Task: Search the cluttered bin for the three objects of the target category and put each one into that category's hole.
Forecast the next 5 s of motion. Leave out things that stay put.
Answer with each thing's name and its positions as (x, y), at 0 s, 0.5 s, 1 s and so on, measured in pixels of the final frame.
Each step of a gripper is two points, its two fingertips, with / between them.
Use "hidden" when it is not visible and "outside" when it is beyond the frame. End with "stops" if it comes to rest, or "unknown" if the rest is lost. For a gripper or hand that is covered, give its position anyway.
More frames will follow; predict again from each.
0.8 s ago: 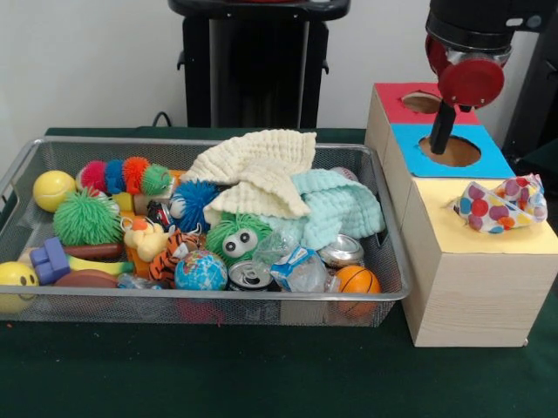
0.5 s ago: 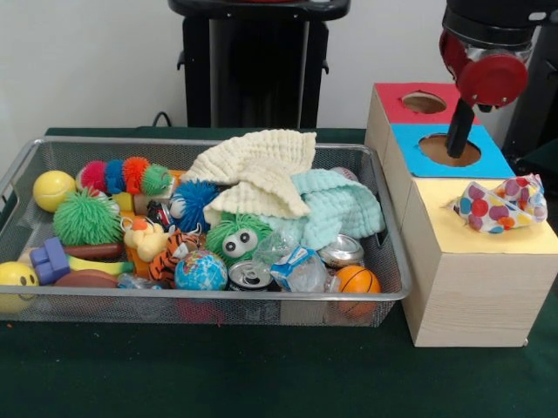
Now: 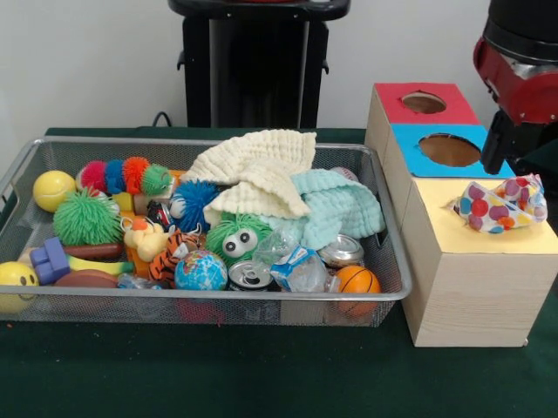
crumpled polka-dot paper: (500, 205) (500, 205) (500, 205) (503, 206) (516, 205) (517, 202) (511, 204) (500, 210) (495, 214) (496, 214) (490, 211)
yellow-topped wooden box: (478, 259) (478, 259) (478, 259) (482, 259) (489, 259) (492, 259) (491, 259) (483, 261) (480, 261) (480, 261) (474, 260)
gripper: (488, 168)/(488, 168) (491, 190)/(491, 190) (471, 219)/(471, 219) (468, 239)/(468, 239) (502, 222)/(502, 222) (504, 216)/(504, 216) (469, 222)/(469, 222) (447, 253)/(447, 253) (459, 265)/(459, 265) (459, 264)/(459, 264) (441, 247)/(441, 247)

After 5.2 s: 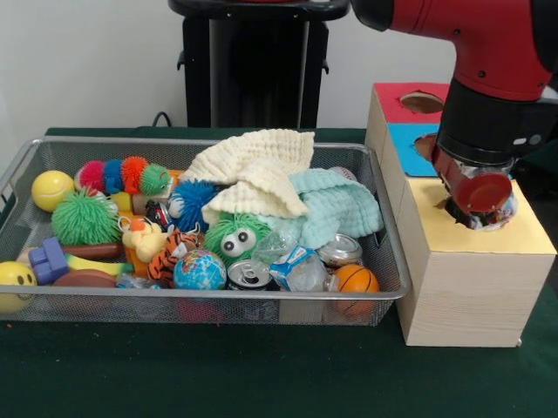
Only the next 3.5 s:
gripper: (439, 241)/(439, 241) (443, 232)/(443, 232) (444, 227)/(444, 227) (432, 184)/(432, 184) (433, 134)/(433, 134) (475, 169)/(475, 169) (509, 215)/(509, 215) (528, 215)/(528, 215)

